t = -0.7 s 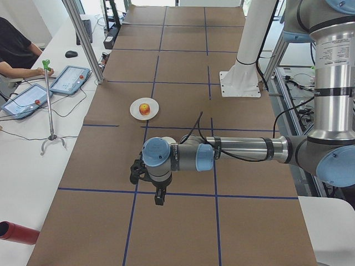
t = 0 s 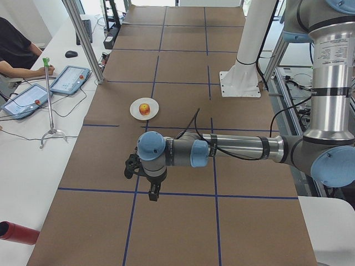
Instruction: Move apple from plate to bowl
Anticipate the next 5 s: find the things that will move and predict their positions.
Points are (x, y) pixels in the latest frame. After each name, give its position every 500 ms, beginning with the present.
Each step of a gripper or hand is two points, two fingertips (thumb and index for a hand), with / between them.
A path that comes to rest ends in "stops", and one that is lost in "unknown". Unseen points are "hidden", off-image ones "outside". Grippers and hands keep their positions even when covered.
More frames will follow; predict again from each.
human hand on the left: (50, 66)/(54, 69) (51, 66)/(55, 68) (51, 65)/(55, 68) (52, 65)/(56, 68) (52, 66)/(56, 68) (52, 66)/(56, 69) (52, 66)/(56, 69) (51, 66)/(55, 70) (45, 66)/(50, 72) (51, 57)/(57, 61) (63, 47)/(68, 47)
robot's left gripper: (157, 197)/(162, 177) (136, 167)/(144, 150) (141, 126)/(146, 112) (147, 108)/(149, 96) (145, 109)/(147, 98) (145, 112)/(146, 101) (145, 114)/(147, 103) (146, 115)/(147, 104) (146, 114)/(147, 106) (142, 108)/(144, 100) (153, 115)/(155, 106)

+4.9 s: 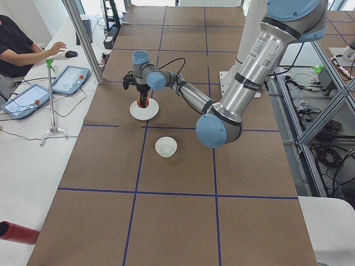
red-yellow apple: (143, 102) (151, 116) (159, 129) (166, 143) (167, 145) (167, 146) (168, 146) (168, 146) (168, 146) (168, 146) hidden
human hand on the left: (62, 47)/(67, 47) (64, 47)/(69, 49) (66, 48)/(71, 50) stops
robot's left gripper: (150, 111)/(152, 103) (162, 130)/(164, 121) (166, 146)/(168, 136) (168, 150)/(170, 141) (170, 151)/(171, 141) (170, 152)/(171, 142) (168, 149)/(171, 136) (158, 138)/(163, 126) (136, 136)/(145, 124) (133, 166)/(142, 149) (154, 193)/(159, 173)

